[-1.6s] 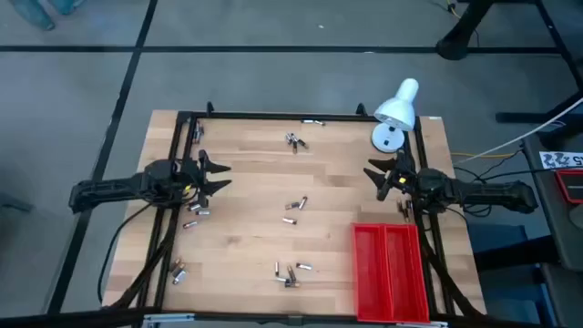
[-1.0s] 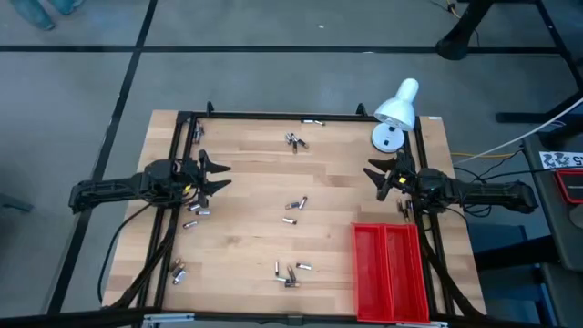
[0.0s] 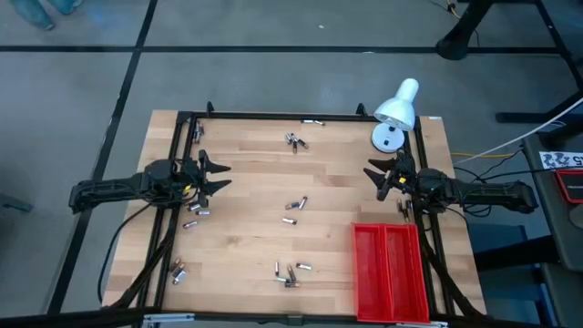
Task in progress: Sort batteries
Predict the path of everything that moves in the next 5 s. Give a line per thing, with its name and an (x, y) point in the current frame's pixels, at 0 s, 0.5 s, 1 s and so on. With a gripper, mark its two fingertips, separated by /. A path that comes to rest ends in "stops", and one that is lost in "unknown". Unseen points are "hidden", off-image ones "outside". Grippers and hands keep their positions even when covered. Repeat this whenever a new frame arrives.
robot's left gripper: (232, 170)/(232, 181) (232, 170)/(232, 181) (232, 170)/(232, 181) (232, 171)/(232, 181) (227, 165)/(226, 174) (257, 150)/(258, 162) (296, 176)/(299, 186) (293, 199)/(295, 209) (290, 201)/(292, 211) (291, 207)/(291, 209) (311, 195)/(312, 197)
robot's right gripper: (364, 169)/(368, 161) (364, 169)/(368, 161) (365, 166)/(370, 158) (378, 145)/(382, 139) (337, 140)/(343, 129) (317, 155)/(321, 144) (331, 174)/(333, 161) (335, 175)/(339, 165) (338, 180)/(341, 168) (352, 186)/(354, 173) (364, 179)/(366, 166)

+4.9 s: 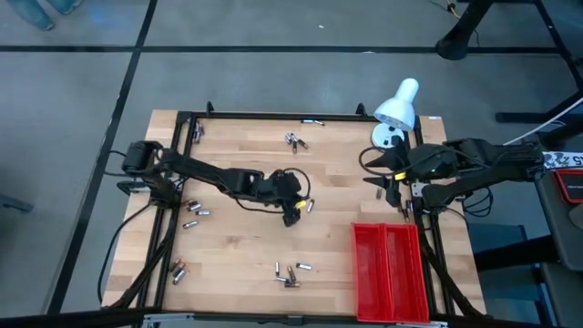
black and copper battery: hidden hidden (332, 193) (363, 214) (377, 233) hidden (368, 260) stops
robot's left gripper: (304, 199)/(304, 201) (324, 189)/(325, 191) (332, 195)/(333, 197) (364, 214)/(364, 216) (370, 234)/(370, 236) (367, 236)/(369, 243) (362, 230)/(364, 240) (299, 255)/(298, 265) (294, 264)/(289, 273) stops
robot's right gripper: (363, 179)/(365, 166) (361, 175)/(364, 163) (361, 172)/(365, 164) (376, 167)/(381, 158) (384, 166)/(387, 155) (384, 168)/(387, 156) (384, 169)/(386, 158) (371, 183)/(372, 170) (362, 206)/(362, 193) (353, 220)/(354, 208) (351, 219)/(353, 207)

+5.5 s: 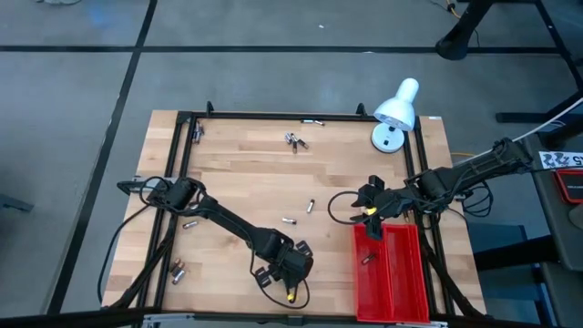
black and copper battery: hidden hidden hidden hidden hidden (362, 245) (371, 253) (369, 255) (364, 255) stops
robot's left gripper: (294, 268)/(287, 273) (294, 268)/(287, 273) (291, 269)/(289, 270) (293, 262)/(292, 263) (336, 240)/(335, 242) (356, 242)/(355, 245) (364, 246)/(361, 252) (349, 236)/(345, 245) (291, 267)/(286, 275) (282, 277)/(278, 286) (277, 275)/(273, 283)
robot's right gripper: (350, 219)/(352, 207) (350, 219)/(351, 207) (349, 219)/(351, 207) (350, 219)/(351, 207) (361, 199)/(364, 187) (371, 187)/(374, 177) (371, 187)/(374, 176) (371, 189)/(373, 178) (364, 198)/(365, 187) (340, 230)/(339, 217) (348, 238)/(351, 229)

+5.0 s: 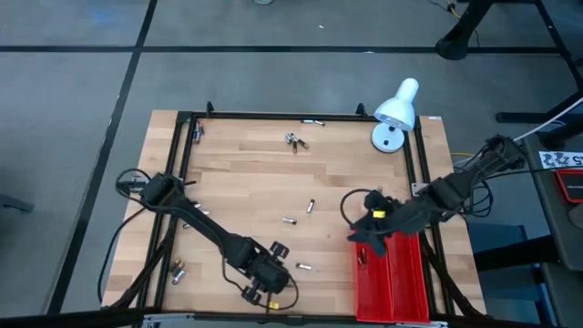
black and copper battery: (359, 258) (359, 258) (359, 258) (359, 258) (360, 260) (349, 258) (338, 256) (329, 254) (323, 252) stops
black and copper battery: (363, 255) (363, 255) (363, 255) (363, 255) (364, 256) (353, 255) (343, 254) (335, 252) (329, 251) stops
red two-compartment tray: (389, 272) (389, 272) (389, 272) (389, 272) (389, 272) (378, 271) (367, 269) (358, 269) (353, 268) stops
robot's left gripper: (277, 275)/(273, 283) (264, 242)/(261, 252) (269, 233)/(268, 243) (270, 231)/(268, 241) (270, 231)/(268, 240) (270, 231)/(268, 240) (269, 233)/(267, 243) (259, 236)/(255, 245) (246, 227)/(241, 236) (246, 225)/(241, 233) (268, 229)/(264, 238)
robot's right gripper: (348, 238)/(351, 229) (368, 232)/(379, 227) (380, 247)/(392, 244) (381, 255)/(393, 253) (376, 262)/(386, 260) (372, 260)/(373, 260) (359, 256)/(360, 256) (351, 257)/(352, 258) (347, 257)/(351, 257) (343, 253)/(354, 254) (340, 226)/(349, 225)

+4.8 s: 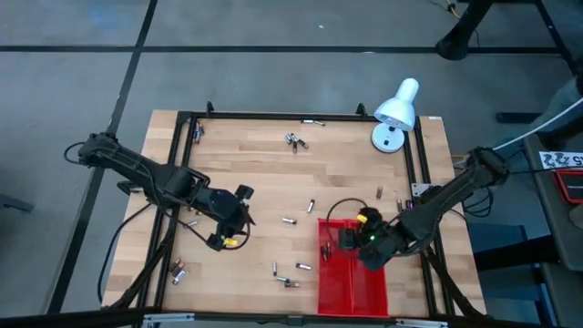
slim silver battery: (274, 269) hidden hidden hidden hidden hidden hidden hidden (304, 236) (312, 225) (314, 222)
robot's left gripper: (256, 225)/(252, 233) (284, 249)/(280, 257) (283, 270)/(277, 277) (274, 267)/(266, 271) (277, 264)/(270, 266) (275, 266)/(269, 269) (270, 269)/(269, 269) (274, 264)/(273, 265) (303, 235)/(302, 236) (313, 225)/(313, 226) (314, 222)/(313, 224)
robot's right gripper: (340, 239)/(350, 241) (343, 225)/(349, 218) (344, 235)/(348, 225) (338, 233)/(343, 224) (337, 232)/(342, 224) (337, 232)/(342, 224) (338, 232)/(343, 223) (338, 233)/(343, 223) (330, 234)/(332, 220) (319, 233)/(320, 217) (313, 230)/(313, 216)

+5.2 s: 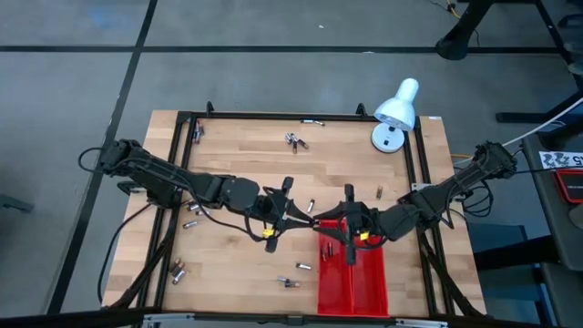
robot's left gripper: (314, 222)/(314, 224) (314, 218)/(313, 223) (306, 212)/(304, 225) (298, 217)/(297, 230) (298, 220)/(296, 232) (289, 232)/(287, 244) (285, 253)/(282, 264) (293, 213)/(292, 223) (291, 216)/(289, 225) (290, 222)/(290, 223) (302, 224)/(302, 226)
robot's right gripper: (313, 228)/(313, 218) (313, 224)/(313, 222) (343, 224)/(343, 222) (362, 243)/(362, 241) (366, 247)/(368, 242) (363, 248)/(364, 242) (358, 247)/(359, 241) (346, 251)/(347, 244) (345, 247)/(347, 241) (346, 247)/(348, 240) (341, 234)/(343, 228)

